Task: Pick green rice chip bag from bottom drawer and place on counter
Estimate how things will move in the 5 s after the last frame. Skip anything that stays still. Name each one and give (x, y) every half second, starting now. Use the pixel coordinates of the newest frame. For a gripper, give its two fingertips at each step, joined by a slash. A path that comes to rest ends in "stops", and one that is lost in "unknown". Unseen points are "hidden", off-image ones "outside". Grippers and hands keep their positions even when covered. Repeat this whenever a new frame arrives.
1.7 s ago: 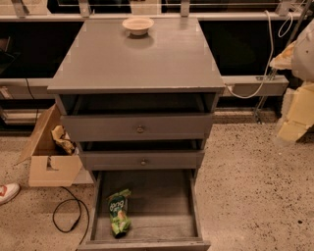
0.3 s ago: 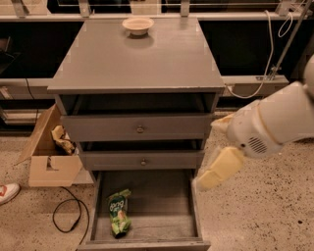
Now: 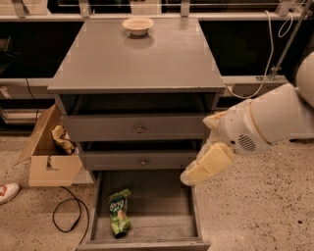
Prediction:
robot gripper: (183, 180)/(204, 121) (182, 187)/(203, 129) (175, 204)/(195, 151) (168, 219)/(186, 171) (165, 220)/(183, 176) (161, 223)/(178, 182) (152, 224)/(168, 187) (141, 224)/(156, 191) (133, 226)/(150, 193) (128, 227)/(145, 196) (120, 227)/(139, 196)

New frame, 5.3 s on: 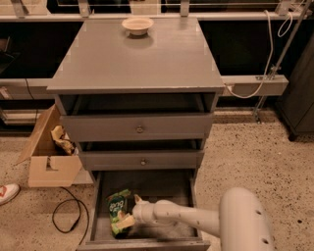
green rice chip bag: (119, 213) (118, 212) (115, 211) (121, 204) (135, 191) (138, 188) (137, 190) (137, 191) (141, 195) (149, 196) (159, 191)
robot gripper: (116, 226)/(135, 195) (111, 224)/(131, 196) (108, 220)/(122, 202) (118, 211)/(127, 198) (136, 199)/(142, 187) (140, 193)/(145, 182) (140, 195)/(145, 184) (141, 196)/(145, 185) (148, 201)/(150, 189) (160, 204)/(159, 190) (173, 200)/(171, 185)

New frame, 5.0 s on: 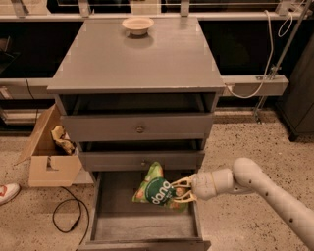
green rice chip bag: (159, 191) (161, 184) (162, 164) (164, 137) (165, 110) (165, 99) (170, 61) (171, 32) (172, 21) (169, 23) (170, 32)
robot gripper: (173, 200)/(171, 185) (174, 194)/(171, 179) (174, 174)/(171, 159) (174, 147)/(172, 132) (175, 121)/(172, 105) (175, 111)/(173, 94) (180, 76)/(180, 56) (179, 45)/(180, 25) (176, 29)/(180, 10) (172, 29)/(176, 13) (172, 33)/(177, 17)

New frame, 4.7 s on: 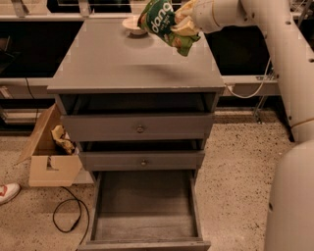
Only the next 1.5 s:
green rice chip bag: (168, 24) (171, 37) (173, 50) (175, 59)
robot gripper: (171, 29)/(175, 14) (172, 35)/(179, 19) (174, 41)/(182, 24) (175, 45)/(184, 27)

